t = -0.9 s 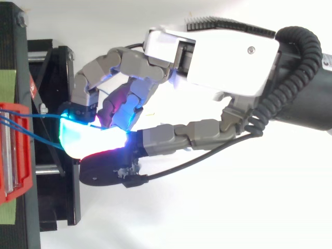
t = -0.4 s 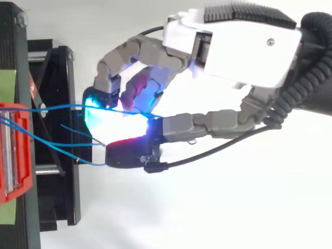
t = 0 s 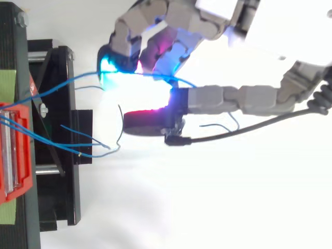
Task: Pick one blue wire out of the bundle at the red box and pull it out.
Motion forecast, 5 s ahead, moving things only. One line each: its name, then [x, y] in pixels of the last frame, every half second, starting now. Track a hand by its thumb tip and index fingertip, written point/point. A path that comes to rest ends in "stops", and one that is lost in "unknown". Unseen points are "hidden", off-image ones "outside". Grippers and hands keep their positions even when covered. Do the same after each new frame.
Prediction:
blue wire: [128, 73] [134, 30] [127, 33] [124, 57] [124, 91] [122, 100] [121, 110] [133, 165] [134, 174] [135, 177] [135, 177]
robot hand with glowing fingertips: [128, 108]/[115, 96] [156, 43]/[153, 31] [139, 50]/[134, 36] [128, 77]/[119, 55] [135, 108]/[125, 88] [138, 113]/[132, 96] [139, 119]/[130, 105] [157, 177]/[147, 164] [162, 186]/[154, 174] [164, 189]/[157, 177] [164, 189]/[157, 177]

